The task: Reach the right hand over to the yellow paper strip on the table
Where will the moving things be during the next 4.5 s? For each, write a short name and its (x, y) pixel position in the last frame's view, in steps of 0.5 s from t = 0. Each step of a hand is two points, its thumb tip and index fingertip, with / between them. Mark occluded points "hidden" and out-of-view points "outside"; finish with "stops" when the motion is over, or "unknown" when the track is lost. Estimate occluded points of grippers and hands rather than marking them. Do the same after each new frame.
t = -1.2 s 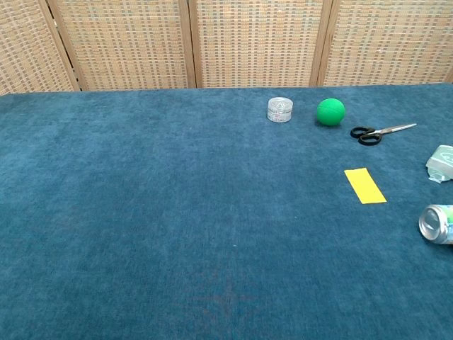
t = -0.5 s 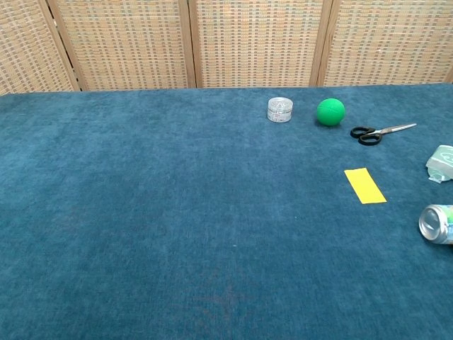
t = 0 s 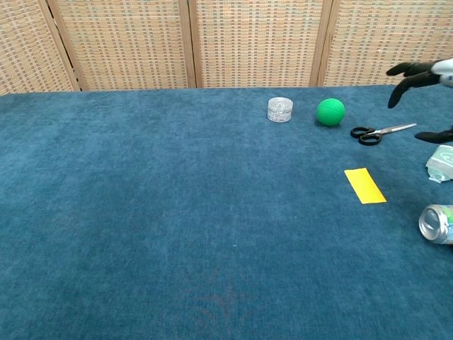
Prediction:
yellow paper strip: (365, 186) (365, 186) (365, 186) (366, 185) (366, 185) (365, 184) (365, 184) (365, 185) (366, 182) (391, 175)
five-fingered robot hand: (415, 136)/(390, 107) (374, 154)/(362, 141) (369, 167)/(357, 159) (367, 175)/(362, 170) (364, 167)/(360, 164) (361, 159)/(350, 152) (360, 172)/(355, 163) (359, 173)/(360, 168) (358, 169)/(361, 165) (393, 154)/(394, 149)

